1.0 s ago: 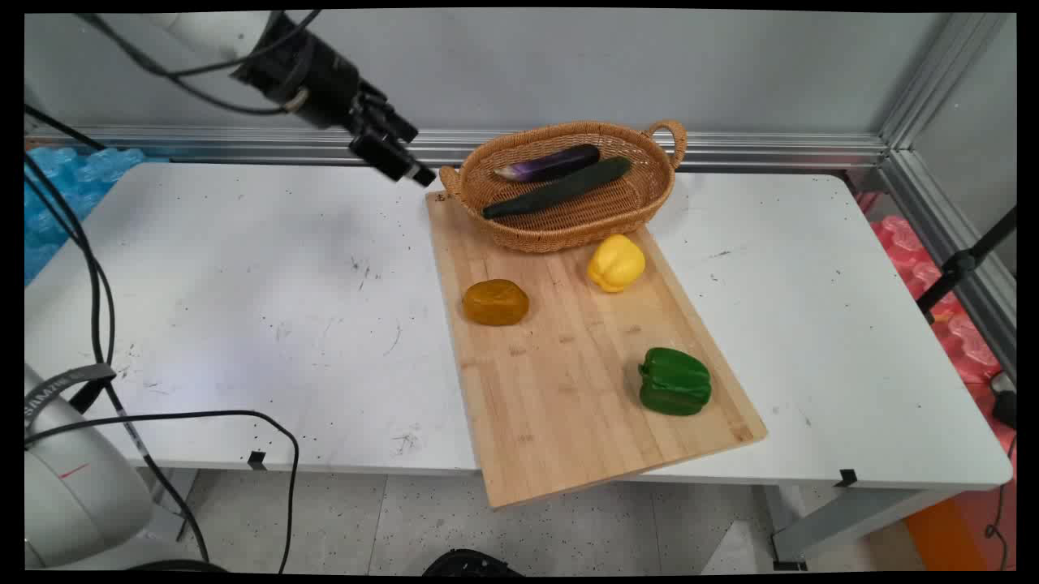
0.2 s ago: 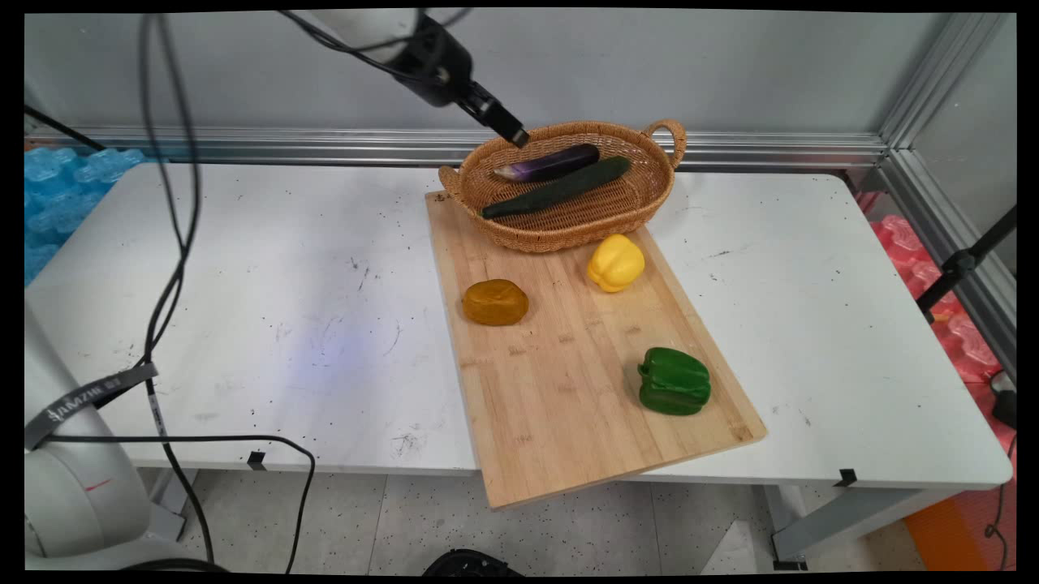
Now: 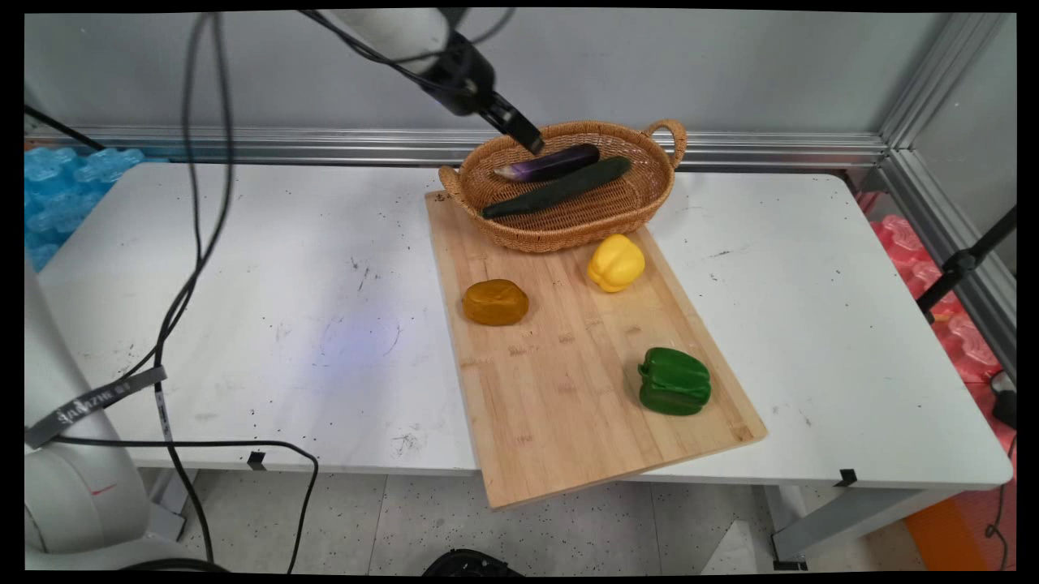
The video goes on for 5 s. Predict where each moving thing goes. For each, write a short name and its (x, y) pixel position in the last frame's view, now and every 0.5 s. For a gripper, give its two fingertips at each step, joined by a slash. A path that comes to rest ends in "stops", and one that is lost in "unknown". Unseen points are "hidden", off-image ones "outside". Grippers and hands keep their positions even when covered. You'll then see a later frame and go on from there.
dark green cucumber: (560, 190) (560, 190) (560, 190) (560, 190) (555, 178) (547, 161) (534, 145) (519, 129) (516, 144) (529, 193) (555, 240)
robot gripper: (536, 154)/(541, 141) (572, 183)/(569, 163) (581, 203)/(573, 178) (578, 206)/(568, 186) (573, 198)/(564, 179) (569, 184)/(559, 166) (555, 176)/(546, 155) (539, 168)/(530, 145) (529, 195)/(521, 164) (539, 246)/(531, 214) (565, 290)/(554, 258)

